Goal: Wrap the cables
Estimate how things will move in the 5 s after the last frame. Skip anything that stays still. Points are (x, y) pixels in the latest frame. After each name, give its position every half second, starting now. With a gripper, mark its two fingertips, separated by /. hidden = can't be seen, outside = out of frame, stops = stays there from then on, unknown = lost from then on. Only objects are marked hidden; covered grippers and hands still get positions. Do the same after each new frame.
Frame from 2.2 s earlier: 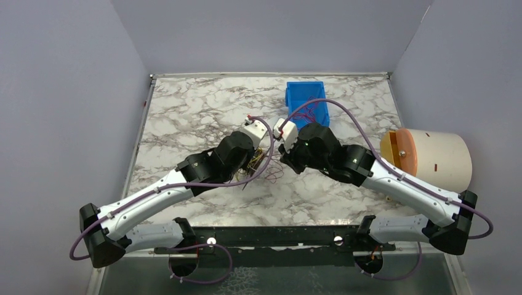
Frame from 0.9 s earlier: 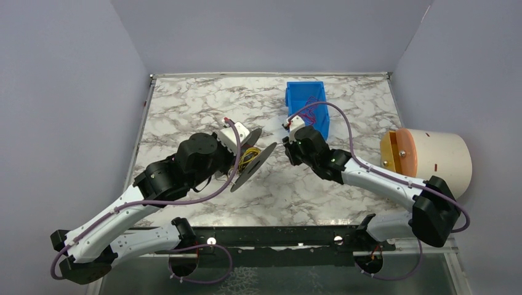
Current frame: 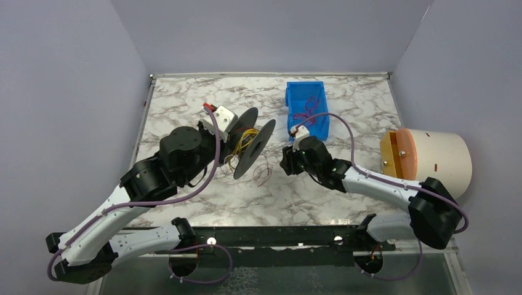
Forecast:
black spool with yellow wire: (248, 143) (252, 134) (252, 132) (253, 132) (254, 131) (255, 128) (252, 118) (247, 120) (246, 131) (244, 144) (243, 153)
thin red cable: (261, 171) (257, 170) (260, 162) (261, 161) (262, 160) (263, 160) (265, 163) (270, 168) (274, 157) (275, 136) (273, 129)
robot's left gripper: (235, 133)/(235, 133) (238, 127)/(238, 127) (238, 124)/(238, 124) (238, 124)/(238, 124) (239, 124)/(239, 124) (241, 122)/(241, 122) (238, 107)/(238, 107) (239, 106)/(239, 106) (238, 117)/(238, 117) (238, 130)/(238, 130) (238, 139)/(238, 139)
robot's right gripper: (281, 163)/(289, 159) (278, 174)/(287, 171) (267, 176)/(275, 174) (261, 173)/(267, 173) (258, 172)/(262, 172) (261, 173)/(261, 173) (265, 190)/(265, 190) (278, 194)/(278, 194) (285, 165)/(285, 165) (290, 129)/(290, 129) (290, 109)/(290, 109)

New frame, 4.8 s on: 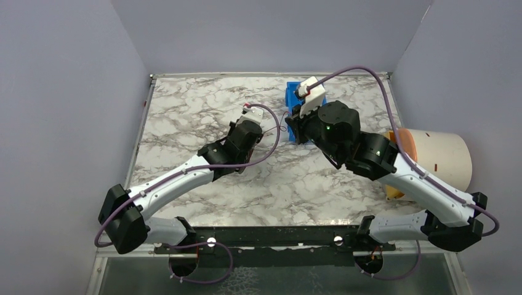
black spool with yellow wire: (243, 149) (243, 159) (246, 163) (248, 167) (250, 158) (245, 136) (236, 121) (231, 121) (233, 136) (241, 152) (250, 159)
thin red cable: (273, 130) (273, 126) (274, 128) (275, 130) (277, 138) (270, 144) (259, 152) (242, 161) (244, 163) (255, 148) (263, 142)
robot's left gripper: (238, 136)/(238, 136) (239, 145)/(239, 145) (242, 154)/(242, 154) (244, 156)/(244, 156) (244, 148)/(244, 148) (235, 129)/(235, 129) (219, 118)/(219, 118) (217, 118)/(217, 118) (225, 129)/(225, 129) (235, 140)/(235, 140) (244, 150)/(244, 150)
robot's right gripper: (288, 117)/(288, 117) (298, 94)/(298, 94) (287, 94)/(287, 94) (297, 94)/(297, 94) (304, 125)/(304, 125) (286, 155)/(286, 155) (263, 186)/(263, 186) (241, 204)/(241, 204) (245, 188)/(245, 188) (263, 151)/(263, 151) (270, 129)/(270, 129)

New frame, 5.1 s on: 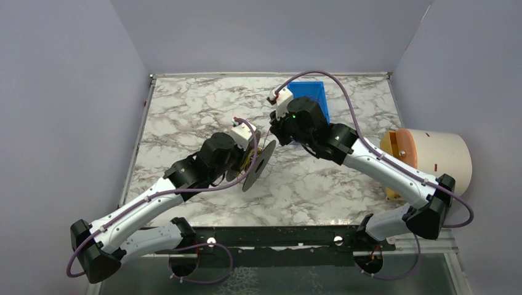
black spool with yellow wire: (251, 161) (254, 164) (256, 167) (257, 171) (262, 173) (273, 172) (278, 167) (277, 160) (270, 152) (260, 142) (249, 136)
thin red cable: (264, 141) (272, 152) (273, 158) (271, 161) (272, 160) (277, 156) (281, 147) (275, 140) (266, 131) (258, 126) (252, 134)
robot's left gripper: (245, 151)/(245, 151) (248, 155)/(248, 155) (250, 158)/(250, 158) (251, 160)/(251, 160) (254, 159)/(254, 159) (264, 153)/(264, 153) (271, 144)/(271, 144) (265, 138)/(265, 138) (256, 131)/(256, 131) (247, 119)/(247, 119) (242, 117)/(242, 117)
robot's right gripper: (273, 128)/(273, 128) (284, 144)/(284, 144) (282, 159)/(282, 159) (280, 165)/(280, 165) (283, 173)/(283, 173) (283, 184)/(283, 184) (283, 180)/(283, 180) (283, 176)/(283, 174) (283, 174)/(284, 171) (286, 169)/(287, 167) (292, 165)/(295, 163)

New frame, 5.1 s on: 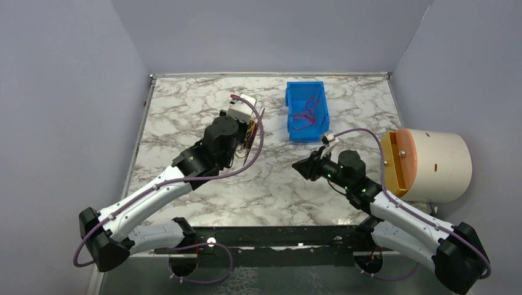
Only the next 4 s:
black spool with yellow wire: (247, 135) (243, 130) (244, 127) (244, 124) (241, 127) (241, 130) (241, 130) (242, 131) (245, 134)
robot's left gripper: (240, 116)/(240, 116) (235, 107)/(235, 107) (248, 112)/(248, 112) (259, 113)/(259, 113) (255, 116)/(256, 117) (252, 120)/(261, 129) (254, 128)/(272, 139) (256, 132)/(278, 142) (231, 123)/(255, 129)
robot's right gripper: (293, 164)/(296, 162) (299, 163)/(303, 162) (311, 160)/(316, 160) (326, 158)/(331, 159) (326, 160)/(331, 161) (326, 159)/(331, 160) (326, 154)/(332, 155) (310, 156)/(333, 157) (305, 156)/(328, 155)

